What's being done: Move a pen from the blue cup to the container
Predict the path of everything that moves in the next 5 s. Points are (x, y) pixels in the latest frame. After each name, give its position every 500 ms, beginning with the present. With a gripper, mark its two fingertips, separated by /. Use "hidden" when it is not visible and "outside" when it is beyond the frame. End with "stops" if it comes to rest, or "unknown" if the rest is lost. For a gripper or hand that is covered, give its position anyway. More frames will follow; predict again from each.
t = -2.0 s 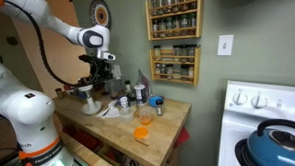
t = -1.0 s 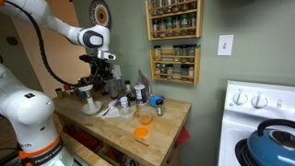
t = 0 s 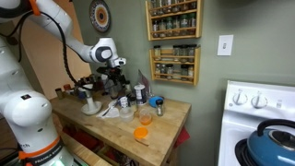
pen: (118, 100) (118, 100) (118, 100) (118, 100) (118, 100) (119, 99) (120, 96) (120, 95) (120, 90) (119, 89) (121, 85)
gripper: (124, 88)/(117, 85) (123, 89)/(115, 86) (128, 92)/(120, 90) (128, 96)/(120, 95) (129, 97)/(121, 96) (130, 99)/(123, 97) (128, 97)/(126, 97) (128, 95)/(127, 95) (128, 90)/(127, 89) (121, 88)/(120, 88) (123, 84)/(122, 83)

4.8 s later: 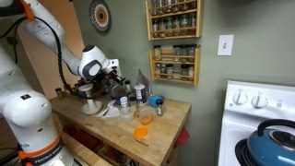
pen: (118, 83) (125, 86) (132, 89) (136, 92) (133, 97) (130, 102) (127, 105) (126, 105) (125, 106) (124, 108) (125, 110)
gripper: (122, 85)/(121, 84) (129, 84)/(128, 83) (142, 92)/(142, 91) (142, 92)/(142, 91) (136, 105)/(136, 104) (134, 106)/(133, 105) (133, 106)/(132, 106) (128, 105)/(126, 105) (124, 106)/(122, 107) (125, 107)/(123, 107) (126, 110)/(124, 111)

